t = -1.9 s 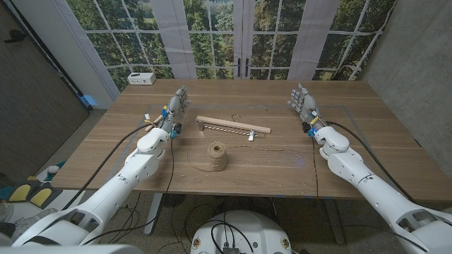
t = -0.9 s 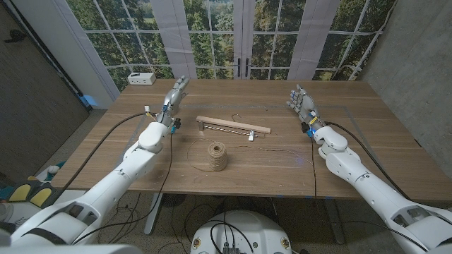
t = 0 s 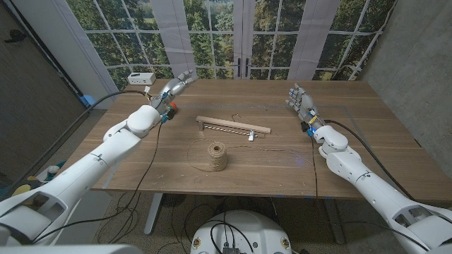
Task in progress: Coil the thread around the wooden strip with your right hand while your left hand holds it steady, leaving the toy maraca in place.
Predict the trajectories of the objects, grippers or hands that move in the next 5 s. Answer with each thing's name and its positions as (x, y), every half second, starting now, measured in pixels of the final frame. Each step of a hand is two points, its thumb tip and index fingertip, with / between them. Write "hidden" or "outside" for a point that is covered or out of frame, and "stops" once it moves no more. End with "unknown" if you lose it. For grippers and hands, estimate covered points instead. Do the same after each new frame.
left robot hand: (198, 78)/(192, 71) (201, 78)/(196, 69) (203, 82)/(198, 71) (207, 90)/(202, 75) (208, 96)/(205, 79) (204, 101)/(205, 84) (201, 106)/(205, 89) (202, 110)/(207, 93) (204, 113)/(210, 98) (207, 117)/(212, 103) (210, 120)/(215, 107)

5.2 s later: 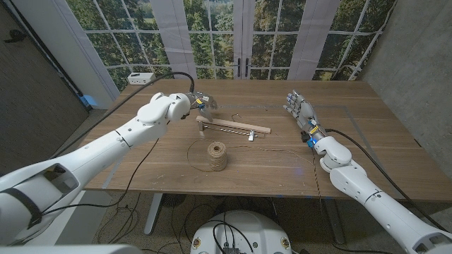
wooden clip hanger: (233, 127) (233, 127) (233, 127) (233, 127) (233, 128) (232, 128) (231, 128) (231, 125) (230, 117) (228, 111) (226, 105)
left robot hand: (211, 121)/(216, 108) (211, 123)/(217, 111) (211, 125)/(218, 114) (211, 127)/(218, 117) (212, 128)/(219, 119) (209, 127)/(217, 120) (207, 127)/(215, 120) (205, 124)/(214, 116) (202, 118)/(211, 109) (198, 112)/(207, 102) (194, 108)/(203, 97)
right robot hand: (297, 96)/(293, 90) (297, 96)/(293, 91) (297, 96)/(293, 91) (297, 97)/(293, 91) (298, 98)/(294, 93) (300, 99)/(295, 94) (301, 100)/(297, 95) (300, 100)/(297, 95) (295, 102)/(294, 96) (287, 109)/(287, 98) (276, 110)/(279, 101)

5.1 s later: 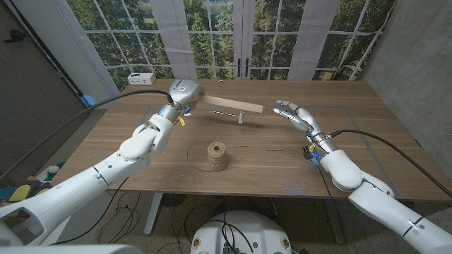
wooden clip hanger: (226, 104) (222, 100) (217, 98) (215, 94) (213, 85) (213, 82) (217, 86) (220, 87) (221, 86) (222, 85) (223, 83)
left robot hand: (194, 107)/(203, 96) (189, 104)/(199, 91) (187, 100)/(197, 87) (188, 95)/(196, 84) (189, 91)/(191, 80) (191, 91)/(190, 79) (195, 92)/(193, 81) (197, 92)/(194, 80) stops
right robot hand: (274, 110)/(278, 102) (263, 118)/(268, 104) (252, 126)/(256, 108) (245, 130)/(250, 111) (241, 132)/(245, 112) (239, 132)/(243, 111) (235, 135)/(238, 114) (230, 141)/(230, 119) (227, 149)/(219, 127) (224, 156)/(211, 133) (227, 161)/(212, 138)

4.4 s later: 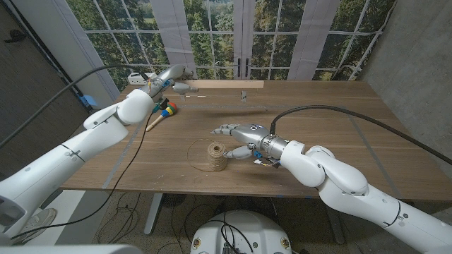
right robot hand: (224, 155)/(211, 133) (227, 160)/(212, 137) (230, 164)/(212, 141) (228, 167)/(208, 144) (223, 164)/(204, 140) (224, 156)/(204, 130) (221, 161)/(196, 137) (220, 161)/(193, 139) (220, 166)/(195, 145) (221, 167)/(200, 153) (221, 168)/(205, 157)

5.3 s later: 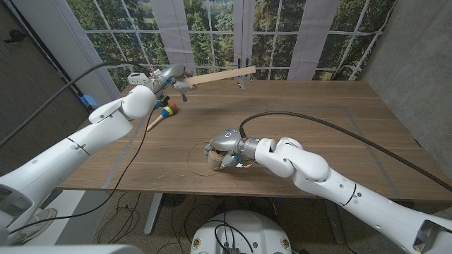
wooden clip hanger: (218, 78) (220, 77) (223, 77) (227, 76) (229, 77) (230, 77) (231, 78) (231, 79) (232, 80) stops
spool of jute twine: (218, 155) (224, 143) (237, 125) (245, 109) (249, 97) (254, 83) (257, 68) (261, 53) (263, 40) (259, 33) (254, 32)
left robot hand: (196, 87)/(192, 75) (198, 87)/(195, 74) (201, 85)/(199, 72) (204, 83)/(203, 68) (206, 84)/(206, 69) (208, 85)/(208, 70) (209, 86)/(208, 71) (209, 86)/(208, 72) (210, 87)/(209, 72) (213, 86)/(212, 71) (214, 85)/(213, 71)
right robot hand: (220, 167)/(206, 156) (225, 155)/(213, 143) (235, 136)/(225, 121) (241, 121)/(234, 104) (245, 108)/(240, 89) (248, 94)/(245, 73) (250, 79)/(249, 56) (252, 65)/(254, 40) (253, 52)/(256, 26) (249, 44)/(254, 18) (244, 41)/(249, 16)

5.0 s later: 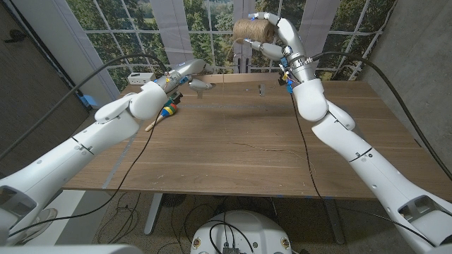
wooden clip hanger: (235, 80) (235, 78) (233, 77) (233, 76) (235, 75) (238, 71) (236, 64) (232, 56) (231, 52) (231, 50) (234, 52)
spool of jute twine: (254, 32) (261, 29) (273, 27) (284, 30) (287, 39) (285, 53) (283, 67) (280, 78) (281, 86) (285, 95) (290, 102)
left robot hand: (214, 85)/(213, 71) (212, 85)/(211, 71) (210, 85)/(208, 71) (207, 85)/(206, 70) (209, 84)/(207, 69) (211, 82)/(210, 66) (207, 77)/(209, 61) (204, 72)/(204, 55) (203, 68)/(203, 52) (204, 66)/(203, 49) (208, 66)/(208, 50)
right robot hand: (244, 41)/(249, 16) (250, 36)/(257, 14) (263, 32)/(272, 13) (275, 32)/(284, 17) (277, 41)/(286, 27) (279, 56)/(284, 41) (277, 70)/(282, 57) (273, 80)/(279, 69) (273, 87)/(279, 77) (278, 97)/(284, 86) (282, 104)/(289, 93)

